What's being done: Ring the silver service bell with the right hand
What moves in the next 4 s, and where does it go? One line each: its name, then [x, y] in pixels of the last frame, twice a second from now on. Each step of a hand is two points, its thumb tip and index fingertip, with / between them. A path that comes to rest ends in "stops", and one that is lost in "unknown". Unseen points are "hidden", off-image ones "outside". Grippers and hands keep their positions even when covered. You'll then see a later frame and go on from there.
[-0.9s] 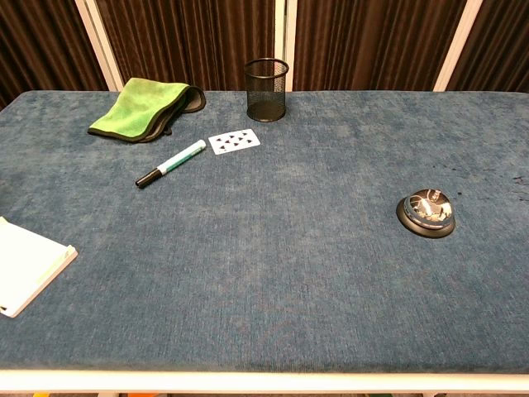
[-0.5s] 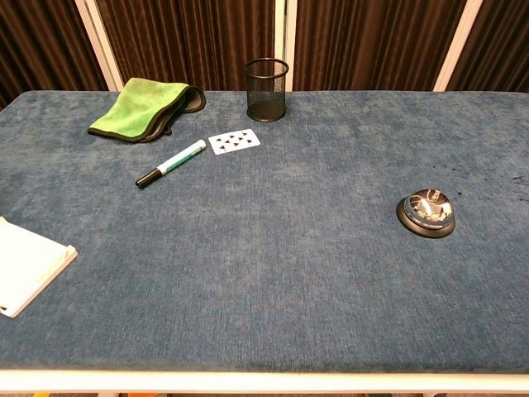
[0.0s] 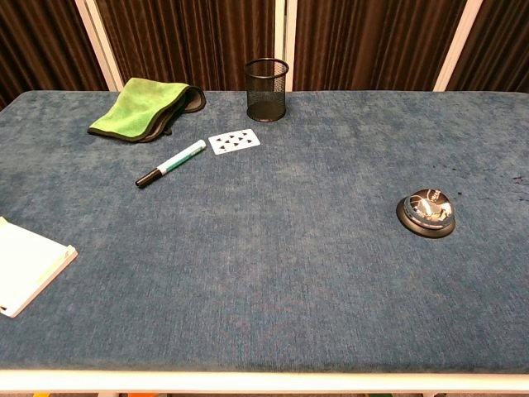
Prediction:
right robot hand: outside [527, 195]/[494, 163] [503, 213]/[453, 182] [490, 216]/[440, 185] [483, 208]/[434, 178] [481, 220]/[431, 187] [486, 223]/[435, 190] [486, 222]/[436, 189] outside

